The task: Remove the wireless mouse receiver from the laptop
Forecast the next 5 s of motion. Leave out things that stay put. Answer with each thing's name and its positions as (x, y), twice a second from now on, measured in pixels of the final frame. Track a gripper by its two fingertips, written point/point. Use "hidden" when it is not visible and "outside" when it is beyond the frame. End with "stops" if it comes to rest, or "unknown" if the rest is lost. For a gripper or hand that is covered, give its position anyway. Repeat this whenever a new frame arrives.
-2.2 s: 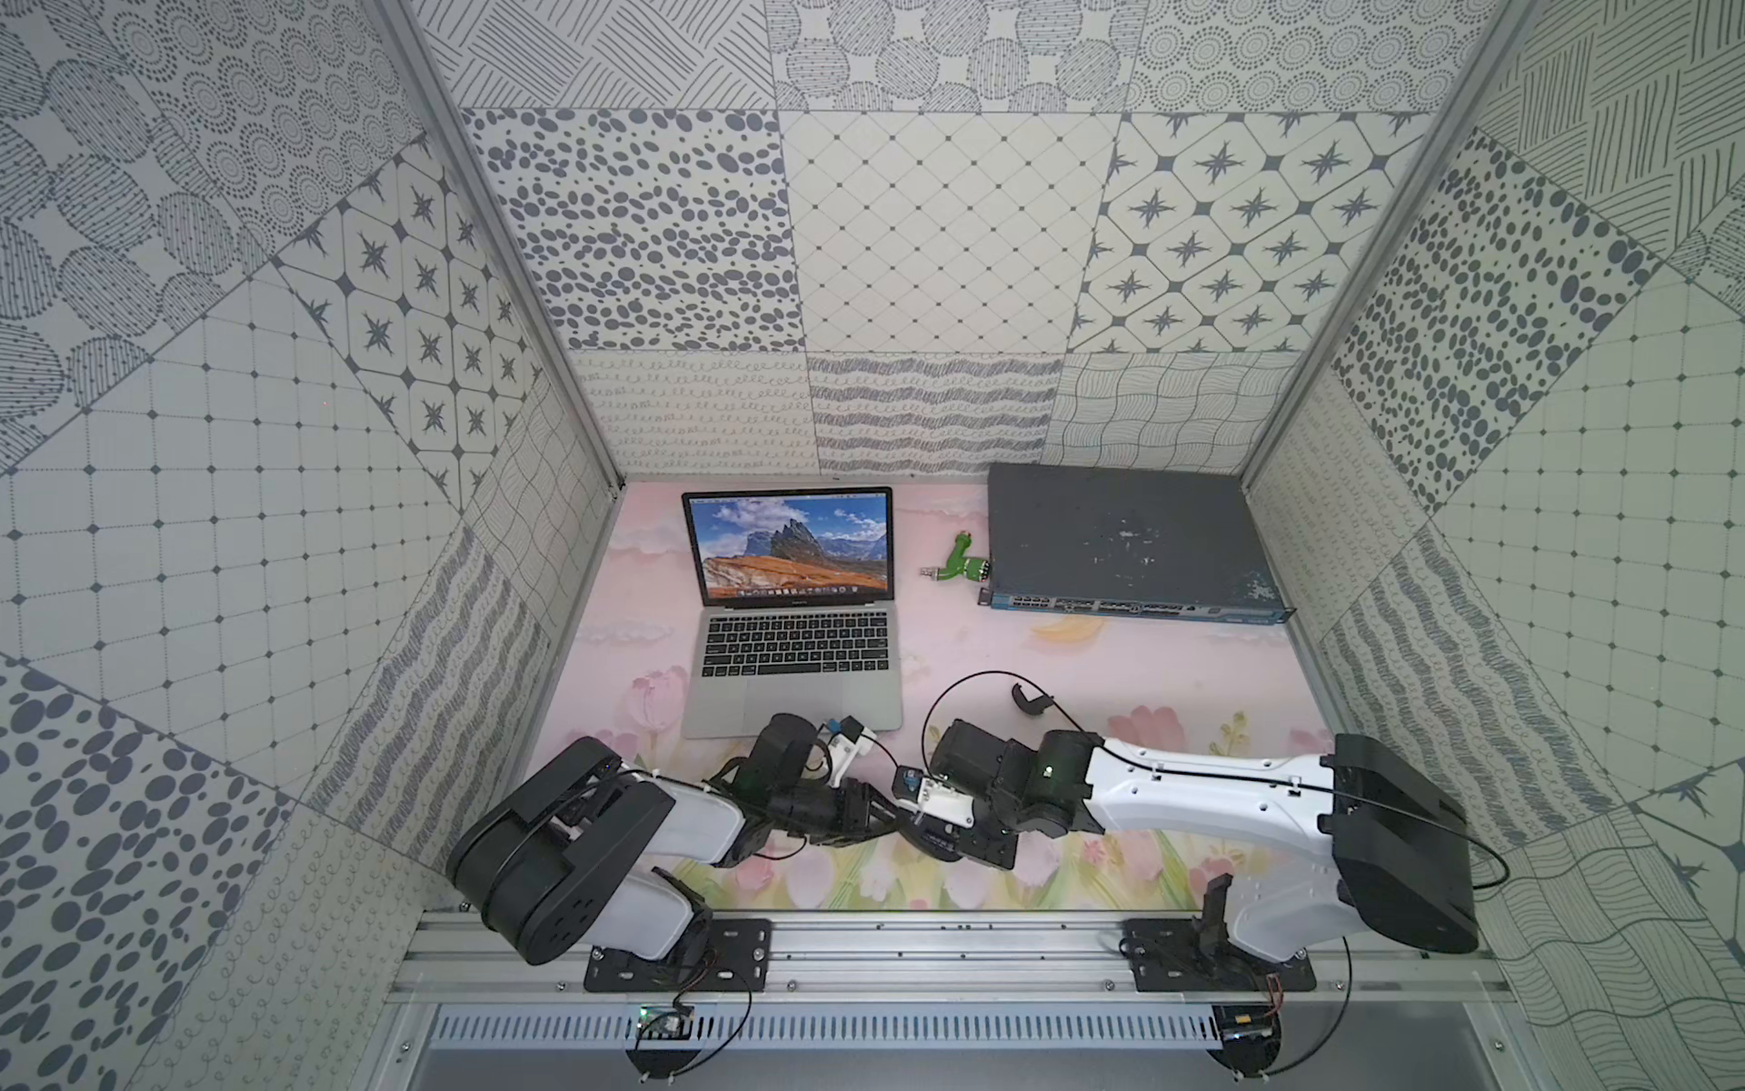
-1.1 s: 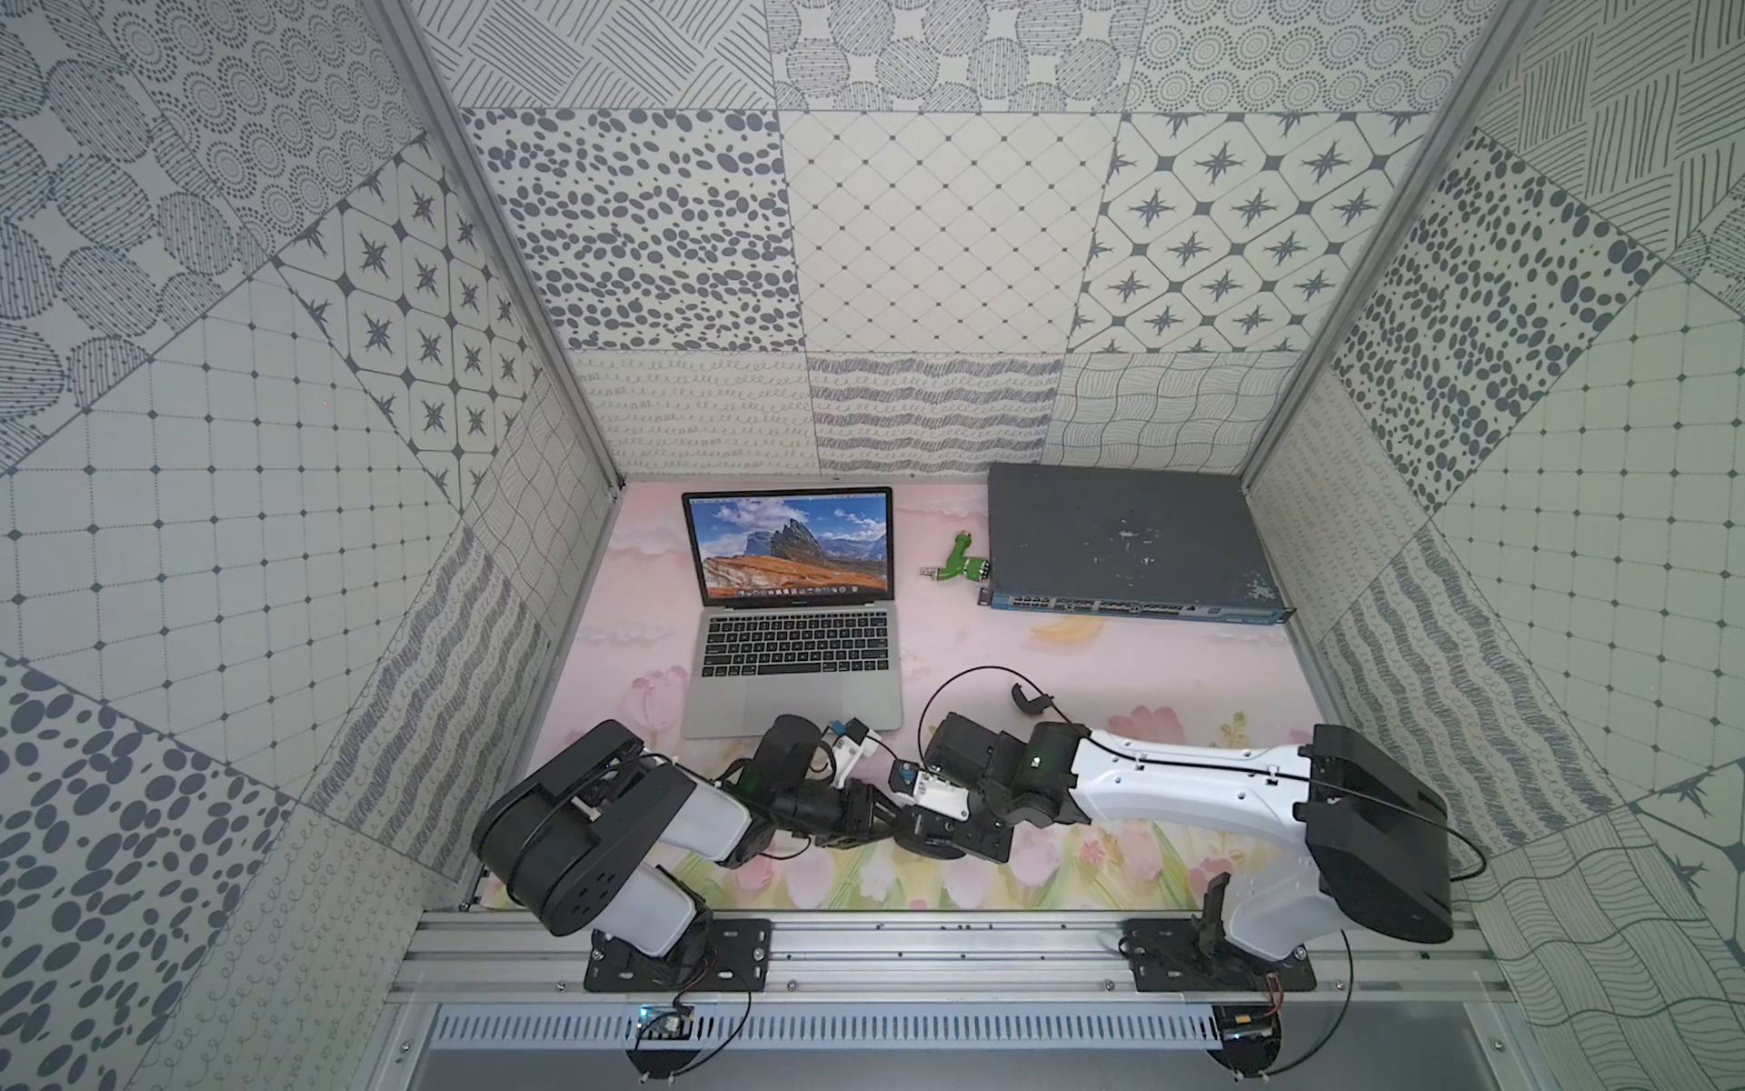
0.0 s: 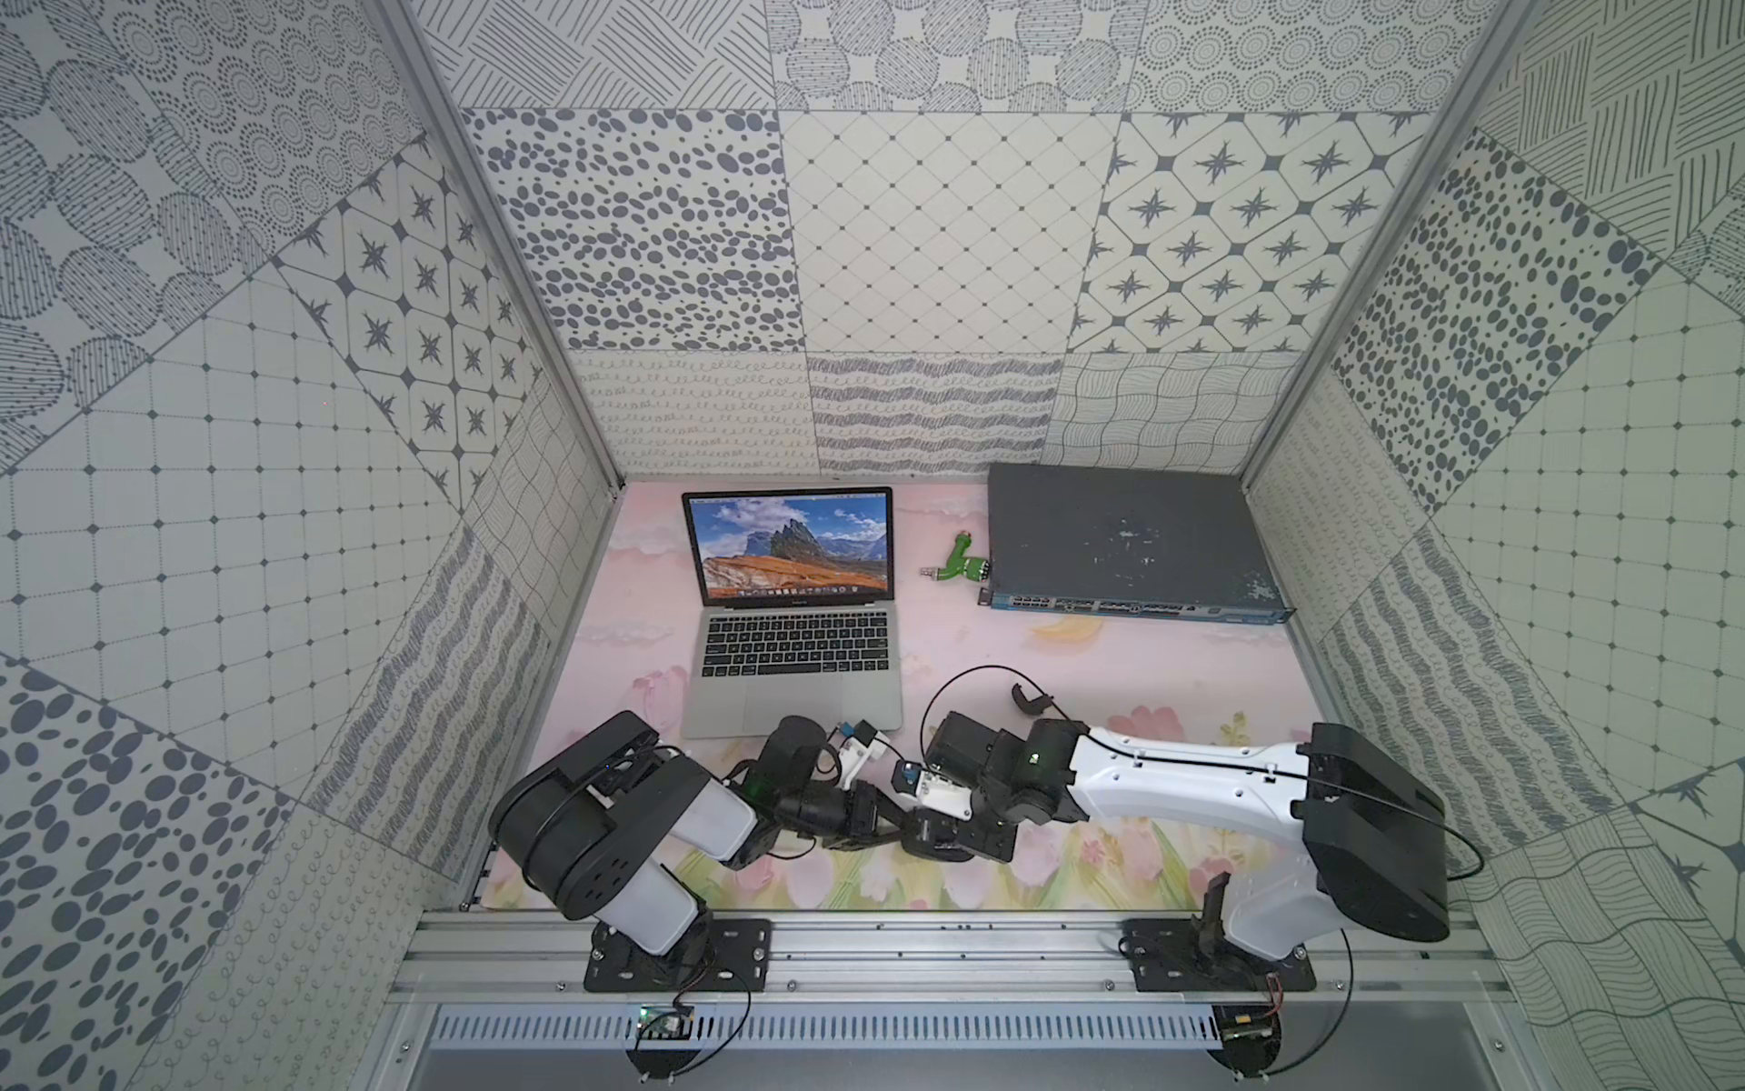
robot's right gripper: (964, 833)/(966, 821) (962, 839)/(967, 817) (958, 850)/(966, 811) (956, 810)/(965, 775) (979, 826)/(989, 797) (974, 829)/(983, 801) (970, 828)/(979, 800) (969, 815)/(980, 784) (1007, 710)/(1030, 694) stops

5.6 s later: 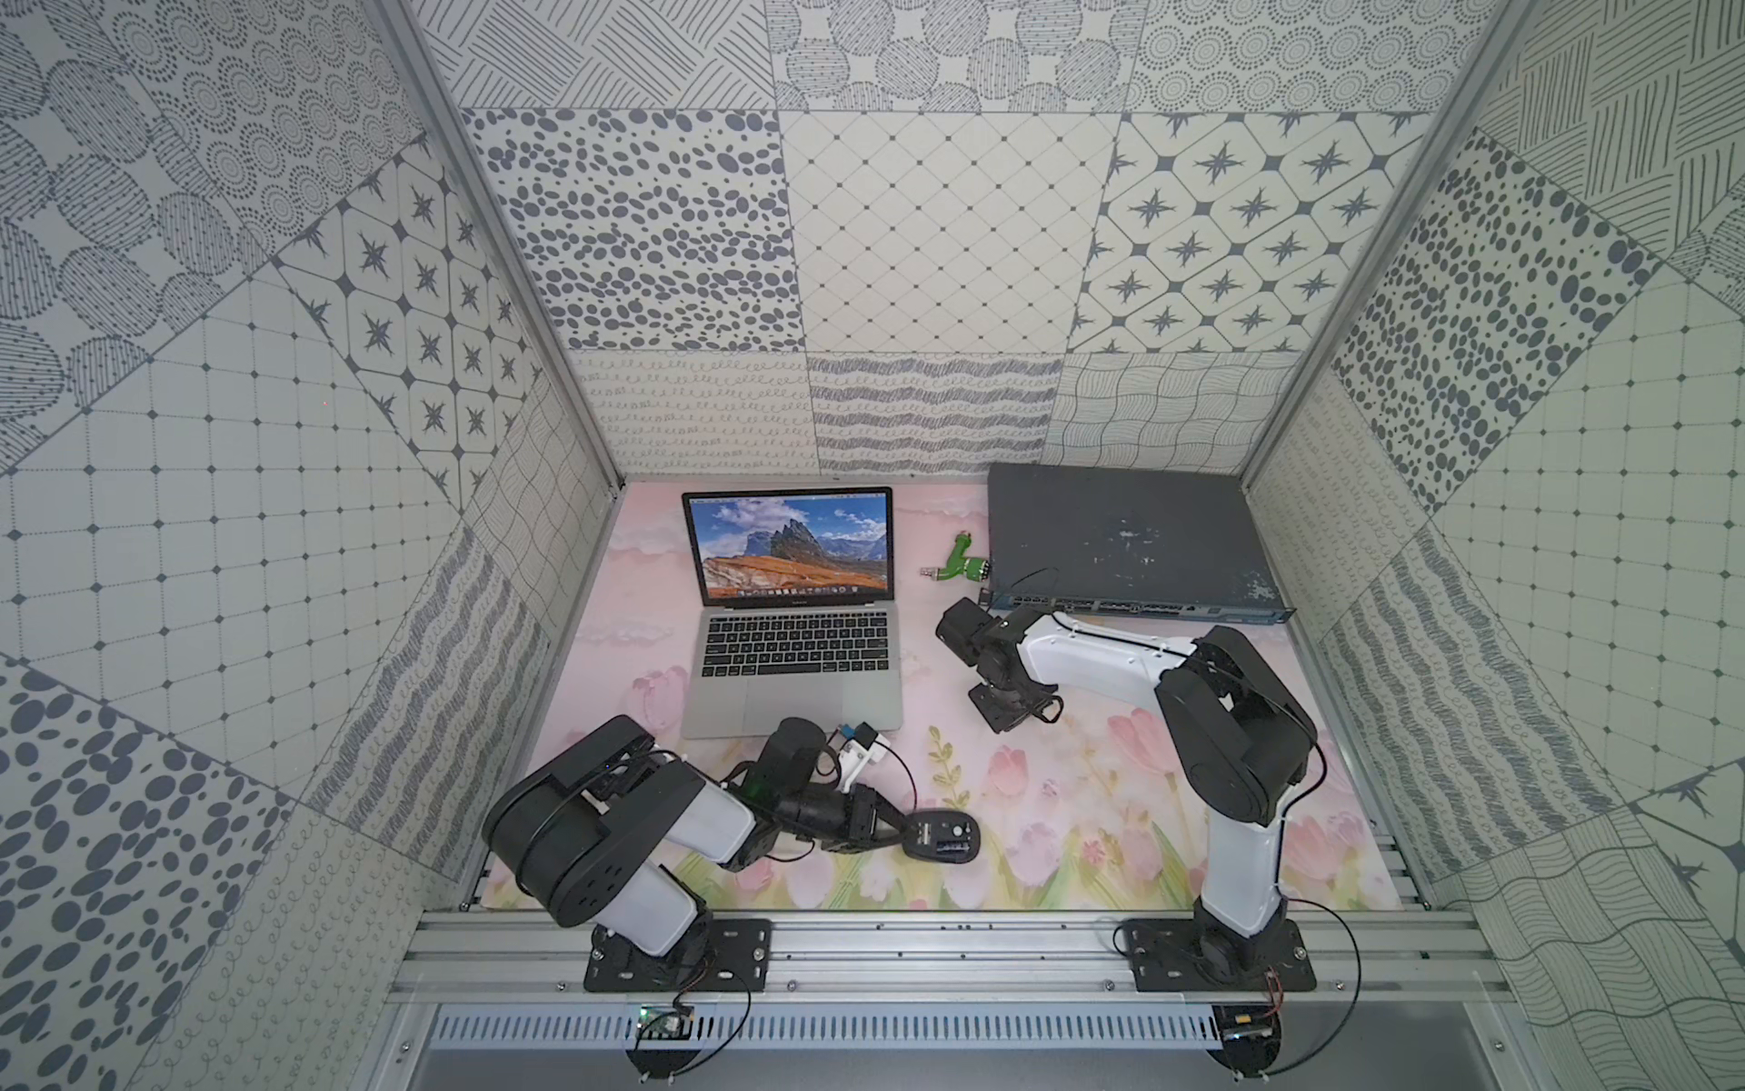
black wireless mouse: (938, 835) (938, 835) (938, 832) (936, 803) (930, 747) stops
black battery cover: hidden hidden hidden hidden (1012, 671) (987, 680) (982, 694) (979, 715) (970, 726) stops
small USB receiver: (952, 835) (952, 835) (952, 831) (950, 801) (946, 745) (949, 737) (949, 739) (949, 739) (949, 739) hidden hidden
robot's left gripper: (910, 838)/(916, 836) (910, 838)/(916, 836) (907, 839)/(912, 837) (910, 814)/(914, 812) (898, 758)/(900, 755) stops
robot's right gripper: (1013, 711)/(1023, 703) (1016, 705)/(1021, 702) (1013, 693)/(1016, 692) (1013, 674)/(1016, 672) (1013, 675)/(1015, 673) (997, 683)/(997, 682) (996, 689)/(995, 690) (989, 718)/(989, 718) (981, 727)/(980, 728) stops

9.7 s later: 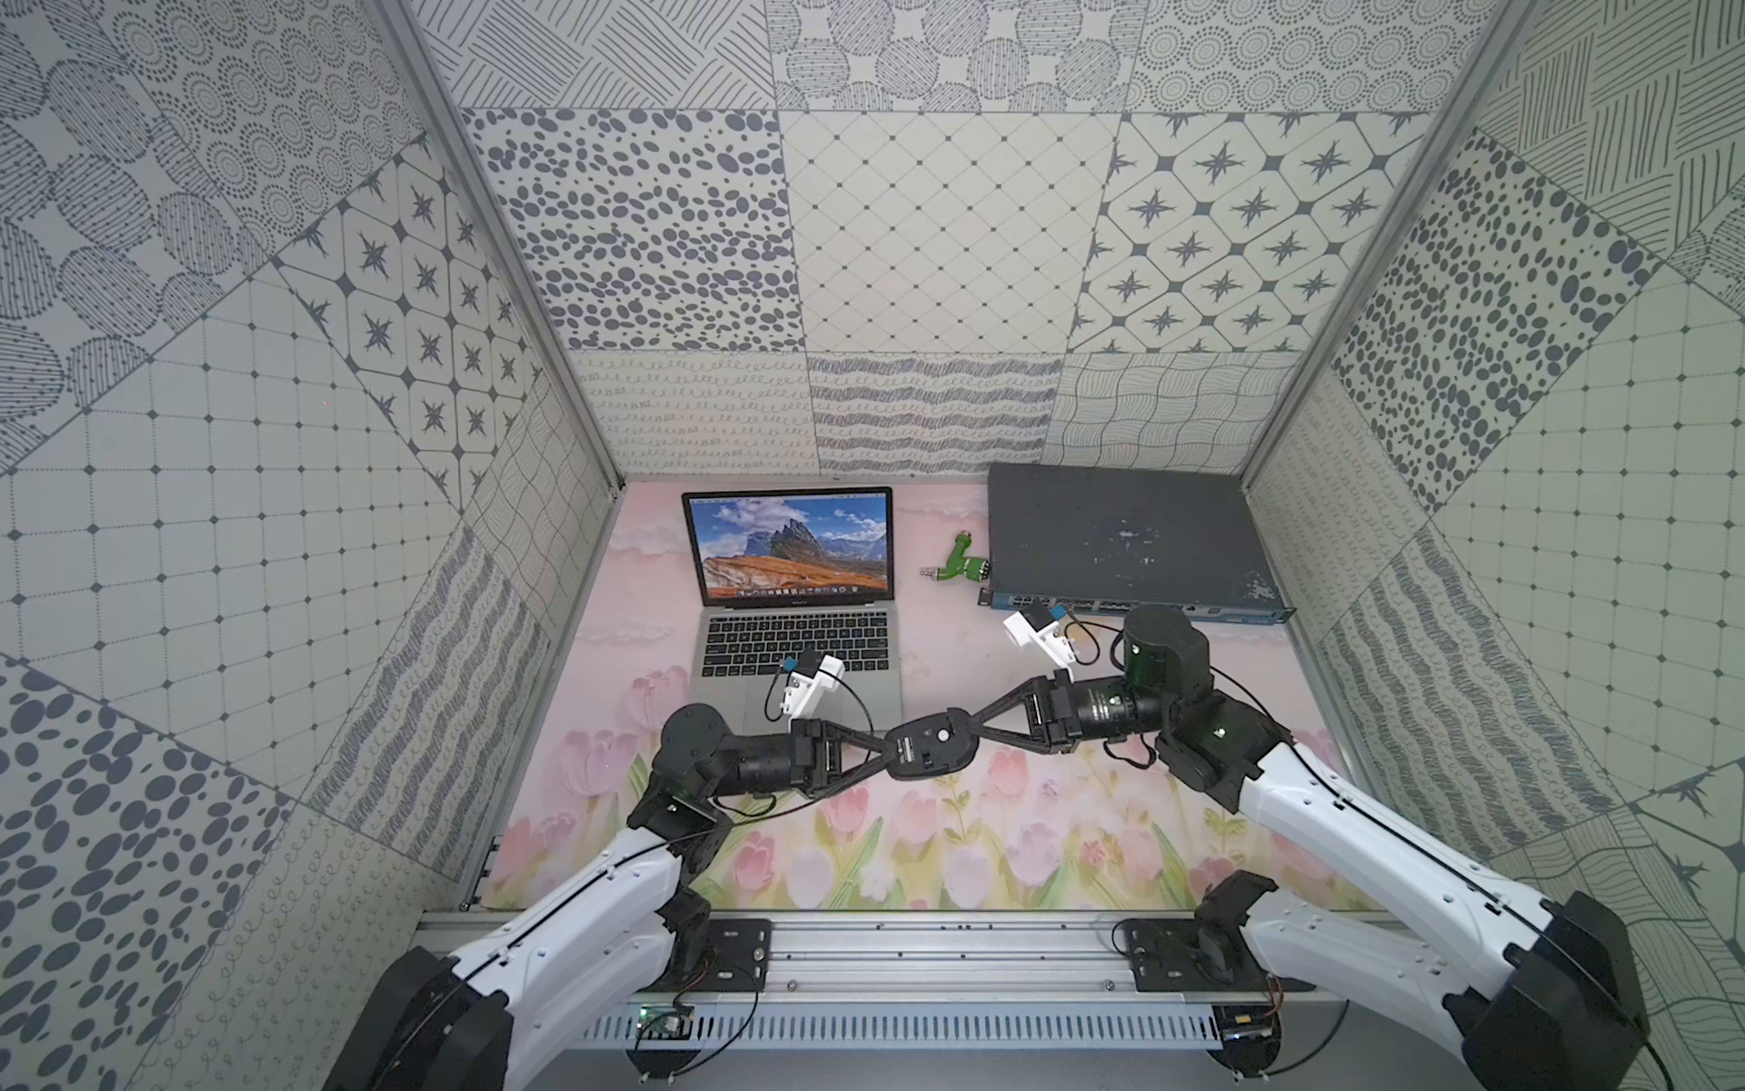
robot's right gripper: (970, 725)/(971, 727) (972, 725)/(973, 728) (975, 724)/(976, 727) (976, 724)/(978, 728) (983, 712)/(986, 718) (998, 705)/(1021, 709) (967, 749)/(1003, 742) (955, 750)/(996, 742) (948, 748)/(989, 742) stops

